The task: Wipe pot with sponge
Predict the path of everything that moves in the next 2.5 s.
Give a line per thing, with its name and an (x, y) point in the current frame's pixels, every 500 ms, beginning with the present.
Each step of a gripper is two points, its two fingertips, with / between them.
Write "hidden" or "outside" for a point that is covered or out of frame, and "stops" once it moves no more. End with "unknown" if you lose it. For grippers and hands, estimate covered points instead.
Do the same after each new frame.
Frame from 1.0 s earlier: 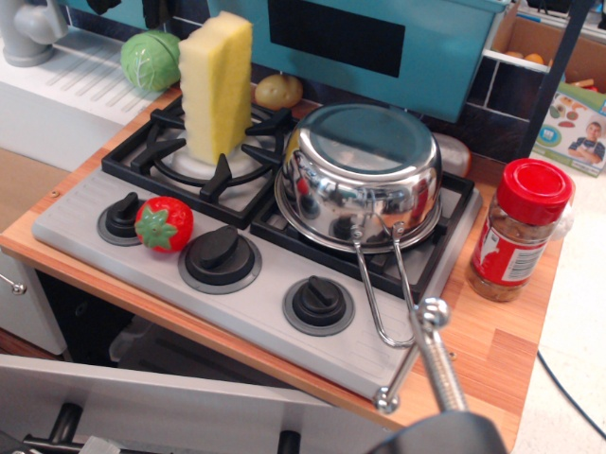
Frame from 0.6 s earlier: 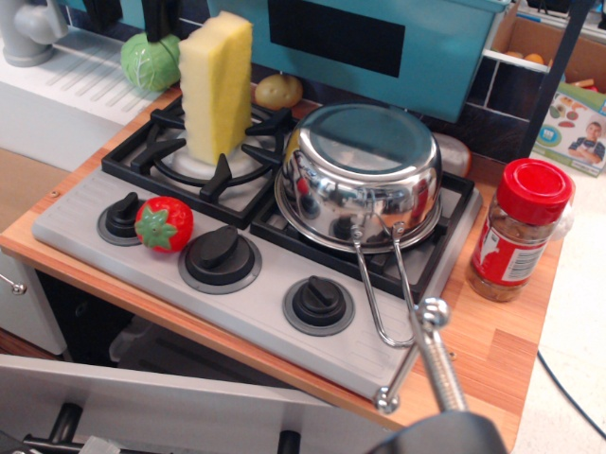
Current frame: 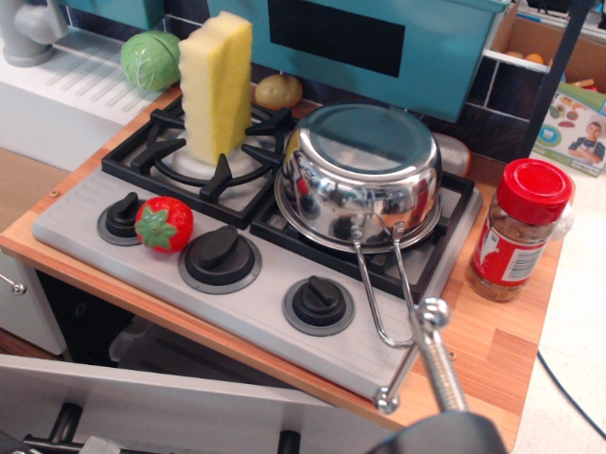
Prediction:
yellow sponge: (216, 89) (217, 92) (223, 97) (233, 79) (286, 53) (363, 86)
black gripper: outside (175, 47)/(226, 54) (210, 66)/(256, 83) (233, 52)/(254, 64) (299, 34)/(316, 42) (377, 72)/(397, 80)

